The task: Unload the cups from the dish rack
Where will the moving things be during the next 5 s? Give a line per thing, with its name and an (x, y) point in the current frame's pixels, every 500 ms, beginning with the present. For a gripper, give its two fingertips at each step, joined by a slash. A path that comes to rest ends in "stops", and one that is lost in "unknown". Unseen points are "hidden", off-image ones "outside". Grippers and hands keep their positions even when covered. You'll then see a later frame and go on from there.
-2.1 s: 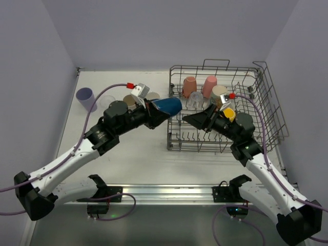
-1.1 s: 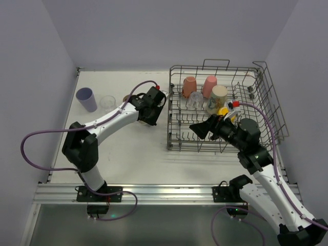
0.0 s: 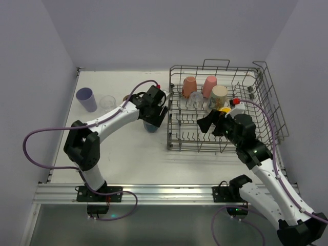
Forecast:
yellow mug with black handle: (224, 118) (224, 118) (224, 118) (225, 118) (222, 114) (209, 110) (190, 111) (171, 113) (142, 120) (124, 127) (125, 128)
robot's left gripper: (147, 119)/(158, 124) (141, 105)/(158, 113) (142, 113)/(158, 122) (143, 112)/(158, 122) (146, 113)/(161, 123) (169, 118)/(176, 125) (181, 117)/(182, 119) (173, 116)/(174, 116) (129, 121)/(130, 121) (132, 130)/(132, 130) (132, 128)/(135, 129)
robot's right gripper: (198, 120)/(214, 122) (217, 113)/(235, 120) (219, 113)/(237, 118) (218, 115)/(235, 119) (224, 107)/(241, 113) (203, 107)/(213, 109) (186, 119)/(189, 118) (182, 122)/(183, 120) (184, 125)/(188, 122) (185, 128)/(192, 124) (190, 124)/(202, 122)

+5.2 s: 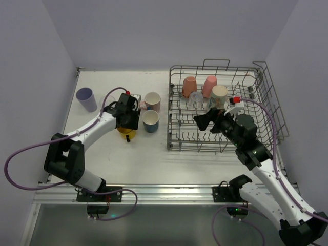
tall cream patterned mug: (217, 99) (217, 99) (217, 99) (218, 97) (221, 93) (205, 97) (194, 101) (187, 100) (158, 100) (127, 104) (115, 115)
robot's left gripper: (131, 126)/(137, 127) (128, 106)/(144, 110) (131, 111)/(147, 117) (132, 111)/(147, 117) (140, 111)/(153, 118) (174, 113)/(182, 118) (181, 102)/(187, 105) (183, 98)/(183, 98) (166, 108)/(166, 108) (128, 104)/(129, 105) (101, 113)/(102, 113)
robot's right gripper: (195, 117)/(210, 117) (212, 100)/(231, 102) (211, 93)/(230, 94) (211, 93)/(226, 93) (219, 84)/(236, 85) (206, 91)/(217, 97) (202, 91)/(209, 97) (197, 90)/(197, 95) (182, 103)/(182, 107) (182, 107)/(185, 109) (184, 113)/(192, 113)

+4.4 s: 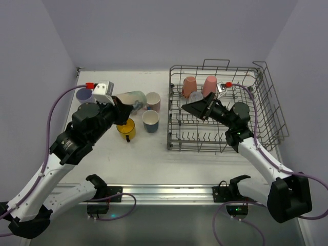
tall cream patterned mug: (130, 101) (118, 112) (106, 123) (100, 128) stops
clear glass tumbler: (195, 101) (195, 101) (195, 101) (195, 101) (195, 101) (195, 101) (195, 101) (198, 91) (184, 96) (170, 104) (158, 92)
robot's left gripper: (131, 105)/(132, 105) (108, 108)/(110, 108) (104, 125)/(105, 124) (104, 125)/(110, 124) (101, 119)/(117, 115) (114, 96)/(129, 101) (131, 106)/(143, 115) (136, 106)/(146, 114) (152, 104)/(157, 109) (167, 110)/(169, 113) (168, 102)/(169, 102)
robot's right gripper: (183, 106)/(185, 108) (183, 112)/(190, 112) (184, 115)/(193, 114) (185, 115)/(196, 115) (193, 101)/(209, 102) (191, 96)/(208, 96) (190, 97)/(203, 96) (194, 87)/(207, 87) (188, 89)/(195, 91) (176, 99)/(178, 100) (173, 98)/(174, 100)

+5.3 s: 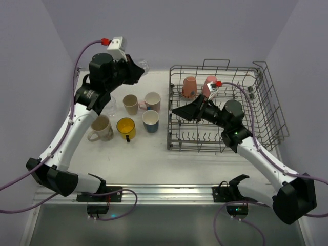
clear glass tumbler: (139, 68) (118, 80) (109, 94) (107, 98) stops
salmon mug with handle: (190, 88) (190, 88) (190, 88) (190, 88) (190, 88) (190, 88) (190, 88) (190, 88) (190, 87) (192, 75) (183, 94)
robot's left gripper: (142, 70)/(143, 70) (120, 80)/(122, 80) (114, 91)/(115, 91) (112, 100)/(113, 100) (107, 98)/(119, 98) (113, 74)/(132, 74) (128, 110)/(142, 118) (128, 112)/(143, 121) (128, 112)/(143, 121) (133, 113)/(147, 121) (160, 112)/(166, 117)
robot's right gripper: (173, 110)/(178, 110) (179, 121)/(188, 119) (180, 123)/(191, 120) (180, 122)/(191, 120) (180, 122)/(192, 120) (184, 113)/(198, 113) (189, 82)/(206, 83) (181, 80)/(198, 80) (185, 84)/(196, 83) (190, 66)/(203, 66) (185, 89)/(191, 93)

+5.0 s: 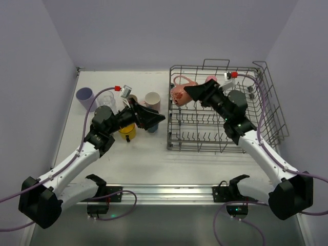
salmon mug with handle: (183, 93) (174, 106) (172, 107) (161, 120) (149, 136) (138, 149) (140, 152) stops
pink plastic tumbler: (210, 87) (210, 87) (210, 87) (210, 87) (210, 87) (210, 87) (210, 87) (210, 87) (210, 87) (213, 77) (216, 65)
robot's left gripper: (158, 111)/(164, 117) (173, 114)/(177, 117) (176, 108)/(177, 109) (149, 121)/(151, 122) (139, 151)/(141, 152) (143, 154)/(145, 155) (143, 151)/(149, 154) (141, 131)/(158, 139) (132, 112)/(150, 121) (134, 114)/(152, 124) (141, 111)/(158, 121)
robot's right gripper: (186, 87)/(193, 91) (179, 102)/(181, 105) (177, 105)/(177, 108) (180, 122)/(186, 120) (184, 124)/(195, 123) (186, 125)/(198, 123) (190, 116)/(206, 116) (207, 91)/(225, 95) (203, 78)/(220, 80) (207, 80)/(218, 81) (216, 57)/(229, 60)

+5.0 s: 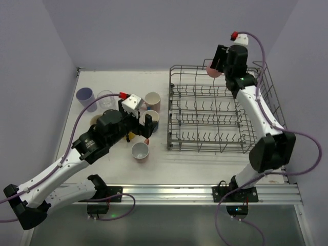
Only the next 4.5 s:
pink plastic tumbler: (216, 68) (197, 94) hidden hidden hidden (132, 87) (130, 95) (130, 99) stops
robot's left gripper: (140, 112)/(157, 122) (166, 108)/(177, 115) (177, 112)/(182, 115) (161, 86)/(162, 86) (138, 84)/(139, 84) (137, 91)/(138, 91) (135, 97)/(136, 98) (133, 101)/(138, 102) (126, 95)/(143, 99) (107, 71)/(129, 77)
robot's right gripper: (215, 60)/(228, 62) (199, 94)/(203, 97) (188, 103)/(189, 106) (182, 109)/(184, 112) (185, 121)/(193, 121) (184, 124)/(194, 124) (184, 124)/(194, 124) (184, 124)/(194, 124) (184, 124)/(194, 124) (212, 113)/(226, 108)

